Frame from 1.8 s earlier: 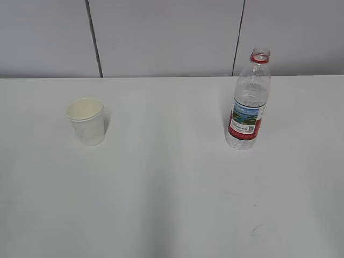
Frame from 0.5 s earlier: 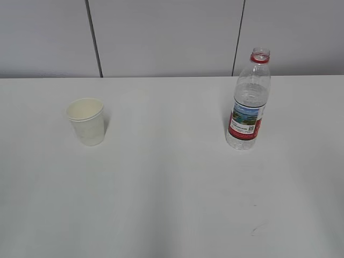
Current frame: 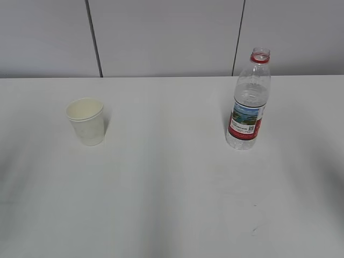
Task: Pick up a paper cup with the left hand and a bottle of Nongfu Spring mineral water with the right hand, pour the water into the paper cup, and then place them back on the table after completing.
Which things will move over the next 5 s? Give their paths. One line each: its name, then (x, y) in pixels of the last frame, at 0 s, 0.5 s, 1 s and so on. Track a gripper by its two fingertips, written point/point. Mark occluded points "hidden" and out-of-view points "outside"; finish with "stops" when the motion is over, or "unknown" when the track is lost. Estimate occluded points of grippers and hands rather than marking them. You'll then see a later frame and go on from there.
robot's left gripper: outside outside outside/(4, 114) (10, 126)/(23, 128) (34, 149)/(62, 155) (61, 133)/(87, 140) (77, 124)/(101, 131) (83, 124)/(104, 129) (86, 124)/(101, 128) stops
robot's right gripper: outside outside (330, 86)/outside (321, 79)/outside (323, 58)/outside (327, 49)/outside (328, 43)/outside (316, 60)/outside (275, 95)/(305, 88) (265, 111)/(293, 104) (265, 107)/(294, 101)

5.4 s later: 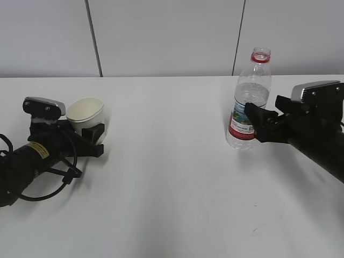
white paper cup: (88, 121) (89, 121) (90, 122) (94, 124) (113, 129) (139, 129) (164, 129) (172, 127) (176, 124) (180, 122) (180, 123)
clear water bottle with red label: (249, 103) (248, 102) (247, 102) (246, 101) (243, 99) (241, 97) (239, 94) (238, 91) (237, 87) (236, 84) (236, 84)
robot's left gripper: (86, 124)/(101, 128) (86, 124)/(101, 128) (86, 124)/(101, 128) (93, 126)/(108, 131) (113, 132)/(125, 140) (152, 137)/(164, 147) (168, 131)/(180, 141) (172, 123)/(184, 133) (176, 123)/(188, 133) (179, 123)/(191, 133) (179, 124)/(191, 135)
robot's right gripper: (247, 110)/(273, 103) (237, 113)/(261, 106) (229, 110)/(252, 104) (232, 110)/(249, 105) (233, 111)/(250, 103) (239, 111)/(254, 99) (233, 108)/(247, 94) (229, 101)/(239, 83) (230, 94)/(238, 74) stops

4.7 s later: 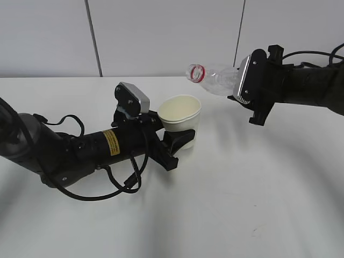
clear water bottle with red label: (236, 84) (236, 83) (234, 80) (234, 82) (234, 82) (234, 80) (234, 78) stops
robot's right gripper: (231, 95)/(236, 74) (232, 93)/(235, 72) (231, 90)/(234, 69) (232, 90)/(233, 69) (232, 90)/(232, 69) (232, 87)/(232, 66) (233, 84)/(231, 63) stops

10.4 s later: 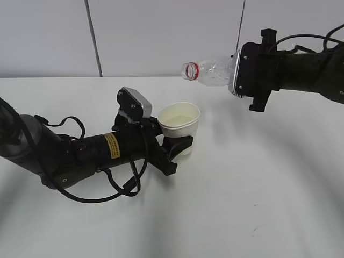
white paper cup: (179, 128) (179, 128) (179, 128) (179, 128) (177, 126) (166, 119) (142, 112) (118, 105) (108, 101) (102, 98) (96, 97)
clear water bottle with red label: (232, 72) (233, 65) (238, 61) (253, 61) (269, 67) (263, 76) (263, 77) (263, 77) (263, 80) stops
robot's left gripper: (178, 129)/(190, 140) (178, 129)/(190, 140) (178, 129)/(190, 140) (178, 129)/(190, 140) (178, 128)/(189, 139) (168, 121)/(181, 129) (141, 111)/(153, 117) (117, 107)/(130, 112) (108, 103)/(121, 108) (101, 100)/(115, 105) (95, 100)/(110, 104)
robot's right gripper: (231, 81)/(234, 60) (228, 80)/(237, 61) (230, 75)/(244, 62) (236, 78)/(251, 69) (253, 80)/(268, 77) (249, 88)/(264, 85) (249, 87)/(263, 84) (249, 87)/(263, 84) (248, 91)/(263, 88) stops

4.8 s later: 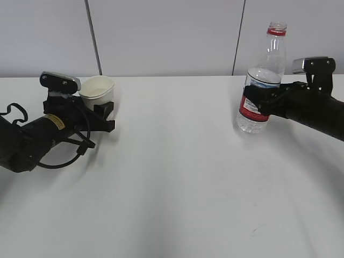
white paper cup: (98, 97) (94, 96) (92, 95) (93, 100) (95, 103) stops
clear water bottle with red label: (262, 81) (262, 81) (262, 81) (262, 81) (262, 81) (262, 82) (261, 85) (261, 92) stops
robot's left gripper: (97, 101)/(111, 105) (93, 100)/(108, 104) (91, 99)/(106, 102) (93, 103)/(108, 107) (94, 107)/(108, 110) stops
robot's right gripper: (248, 91)/(262, 88) (248, 91)/(262, 88) (248, 91)/(262, 88) (248, 91)/(262, 88) (248, 91)/(262, 88) (248, 91)/(262, 88) (247, 97)/(261, 94) (247, 100)/(261, 98) stops

